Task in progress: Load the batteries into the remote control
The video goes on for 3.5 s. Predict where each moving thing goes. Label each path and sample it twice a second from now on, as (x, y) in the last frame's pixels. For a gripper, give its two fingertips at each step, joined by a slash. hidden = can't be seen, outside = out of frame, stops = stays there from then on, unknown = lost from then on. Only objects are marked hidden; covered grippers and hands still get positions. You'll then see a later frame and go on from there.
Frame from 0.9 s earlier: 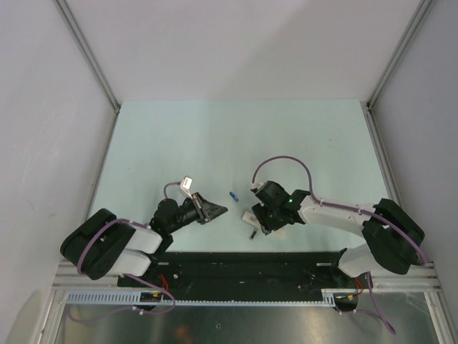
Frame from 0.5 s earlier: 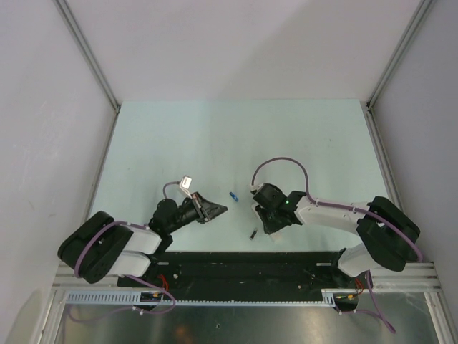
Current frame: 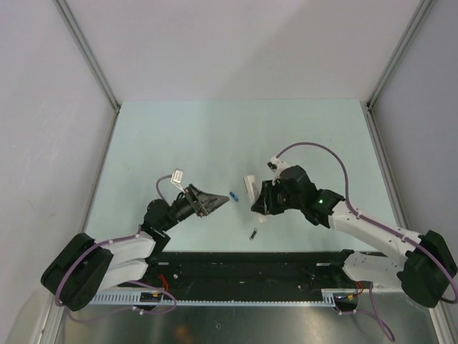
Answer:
white remote control: (255, 199) (238, 203) (240, 196) (238, 190) (235, 183) (228, 180) (210, 188) (208, 190)
robot's left gripper: (224, 197)/(228, 196) (232, 185)/(232, 188) (226, 191)/(224, 197) (232, 190)/(231, 193) (232, 189)/(231, 191) (226, 164)/(232, 163) (205, 182)/(212, 181) (198, 181)/(215, 181)
robot's right gripper: (253, 209)/(258, 208) (236, 212)/(239, 212) (239, 206)/(241, 205) (228, 216)/(229, 215) (230, 213)/(236, 210) (259, 204)/(280, 204) (267, 210)/(290, 209) (268, 211)/(291, 209)

